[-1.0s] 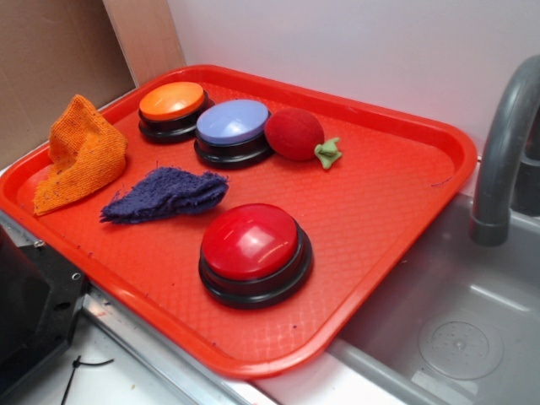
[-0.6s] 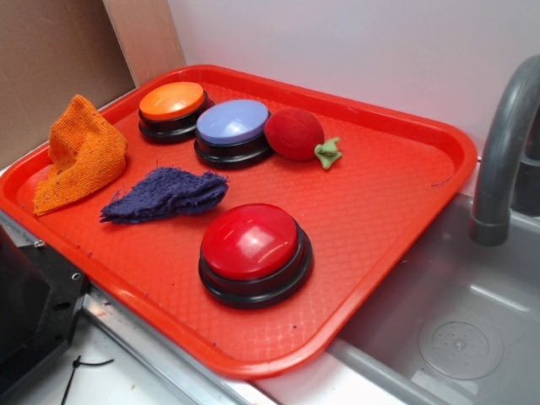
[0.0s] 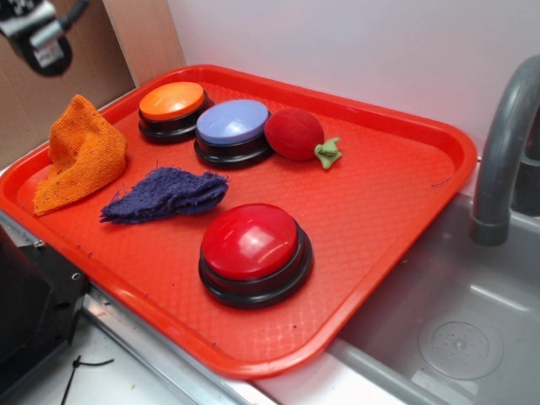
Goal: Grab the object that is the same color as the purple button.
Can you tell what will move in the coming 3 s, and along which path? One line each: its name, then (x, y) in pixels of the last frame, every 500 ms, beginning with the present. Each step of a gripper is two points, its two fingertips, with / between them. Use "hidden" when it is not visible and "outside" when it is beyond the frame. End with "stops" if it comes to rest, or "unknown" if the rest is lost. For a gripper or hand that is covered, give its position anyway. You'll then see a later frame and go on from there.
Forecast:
dark purple cloth: (167, 196) (167, 196) (167, 196) (166, 196) (170, 200) (163, 190) (156, 180)
robot's right gripper: (36, 32)/(68, 57) (100, 83)/(113, 116) (152, 132)/(156, 170) (165, 174)/(168, 213) (170, 183)/(173, 220) (169, 191)/(171, 218) (159, 186)/(164, 210)

